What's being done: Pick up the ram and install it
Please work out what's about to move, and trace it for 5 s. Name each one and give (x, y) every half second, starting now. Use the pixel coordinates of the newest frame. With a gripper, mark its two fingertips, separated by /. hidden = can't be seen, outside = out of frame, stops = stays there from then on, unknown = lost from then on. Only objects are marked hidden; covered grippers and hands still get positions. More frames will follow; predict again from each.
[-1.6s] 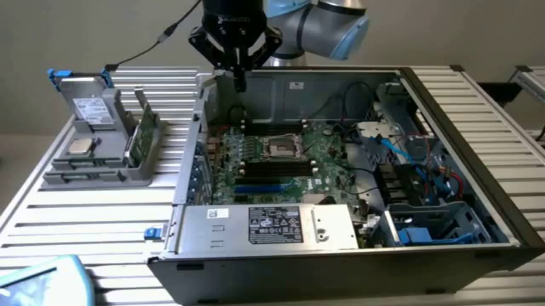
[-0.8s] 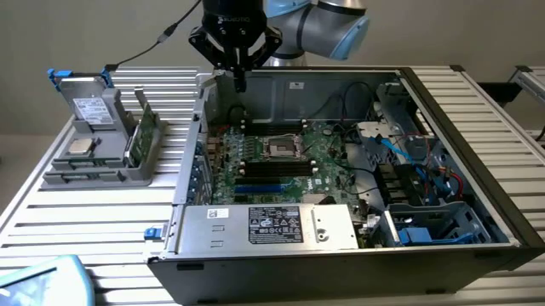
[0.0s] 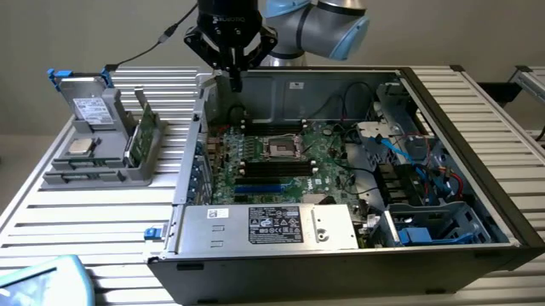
gripper: (237, 88)/(237, 88) (223, 88)/(223, 88) (206, 89)/(206, 89) (190, 89)/(189, 89) (175, 89)/(175, 89) (161, 89)/(160, 89) (146, 89)/(145, 89) (131, 89)/(131, 89) (116, 89)/(116, 89) (101, 90)/(101, 90) (85, 90)/(85, 90)

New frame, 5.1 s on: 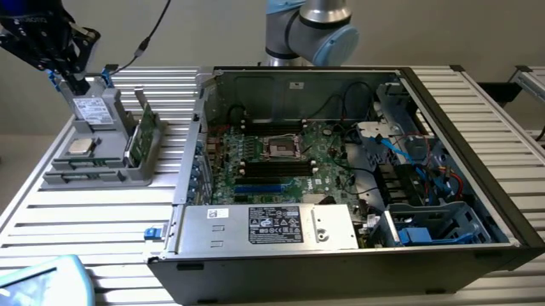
gripper: (82, 90)/(82, 90) (67, 91)/(66, 91) (53, 91)/(53, 91) (53, 91)/(53, 91) (53, 91)/(53, 91) (53, 91)/(52, 91) (51, 91)/(51, 91) (49, 91)/(49, 91) (45, 91)/(45, 91) (43, 92)/(42, 92) (41, 92)/(40, 92)

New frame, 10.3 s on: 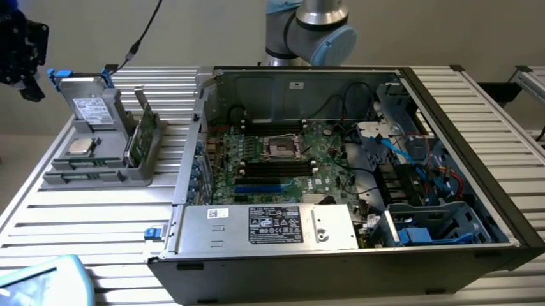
gripper: (35, 97)/(35, 97) (36, 98)/(36, 98) (37, 98)/(37, 99) (38, 99)/(38, 99) (39, 98)/(39, 98) (39, 98)/(39, 98) (40, 97)/(38, 100) (42, 95)/(37, 101) (42, 95)/(36, 102) (43, 95)/(36, 104) (47, 99)/(40, 109)

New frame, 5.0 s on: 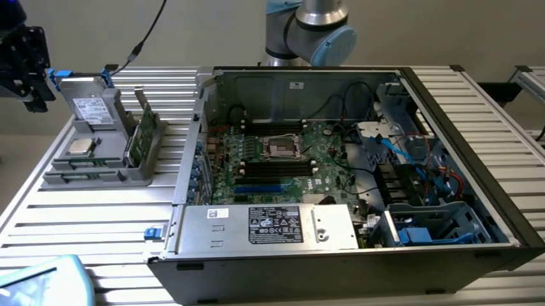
gripper: (47, 99)/(40, 109) (50, 104)/(43, 113) (53, 108)/(46, 118) (56, 113)/(49, 122) (59, 117)/(53, 127) (62, 120)/(56, 130) (65, 124)/(60, 133) (68, 128)/(62, 137) (70, 132)/(64, 141) (72, 135)/(67, 145) (74, 139)/(69, 149)

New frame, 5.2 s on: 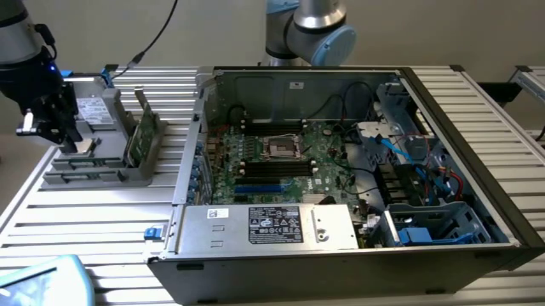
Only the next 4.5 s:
gripper: (75, 141)/(70, 150) (77, 145)/(73, 154) (79, 148)/(75, 158) (81, 152)/(77, 161) (84, 155)/(80, 165) (86, 158)/(82, 168) (88, 161)/(84, 171) (90, 164)/(86, 174) (92, 167)/(88, 176) (94, 169)/(91, 178)

